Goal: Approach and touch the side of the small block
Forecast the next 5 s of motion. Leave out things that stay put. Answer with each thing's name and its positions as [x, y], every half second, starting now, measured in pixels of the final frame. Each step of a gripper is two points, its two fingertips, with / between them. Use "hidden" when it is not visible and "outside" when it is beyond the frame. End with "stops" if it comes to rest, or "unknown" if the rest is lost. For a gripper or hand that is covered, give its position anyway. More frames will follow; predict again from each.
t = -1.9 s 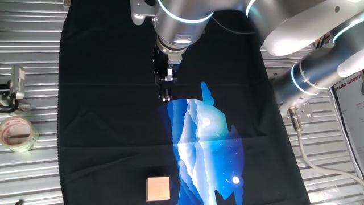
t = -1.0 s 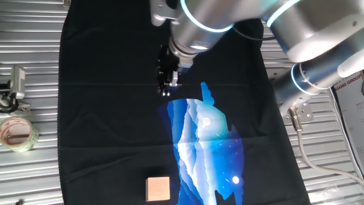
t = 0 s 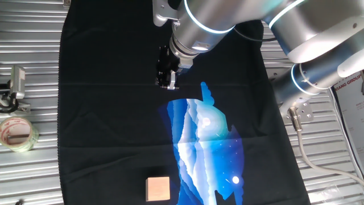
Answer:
gripper: [158, 81]/[158, 81] [157, 85]/[157, 85] [157, 91]/[157, 91] [158, 93]/[158, 93] [158, 97]/[158, 97] [158, 99]/[158, 99] stops

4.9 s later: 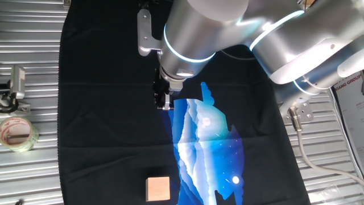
gripper: [157, 100]/[157, 100] [157, 100]/[157, 100] [157, 100]/[157, 100] [158, 100]/[158, 100] [158, 100]/[158, 100] [157, 100]/[157, 100] [158, 100]/[158, 100] [158, 100]/[158, 100] [155, 106]/[155, 106] [157, 118]/[157, 118] [158, 126]/[158, 126]

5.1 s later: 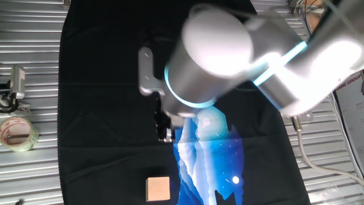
gripper: [159, 128]/[159, 128] [159, 138]/[159, 138] [160, 141]/[160, 141] [160, 145]/[160, 145] [159, 149]/[159, 149] [160, 152]/[160, 152] [160, 156]/[160, 156] [160, 157]/[160, 157] [160, 159]/[160, 159] [158, 161]/[158, 161] [158, 162]/[158, 162]

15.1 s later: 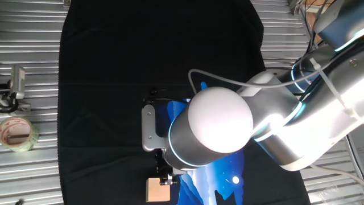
gripper: [159, 165]/[159, 165] [159, 167]/[159, 162] [160, 172]/[159, 158] [161, 177]/[159, 159] [163, 187]/[161, 155] [165, 193]/[163, 158] [167, 197]/[165, 162] stops

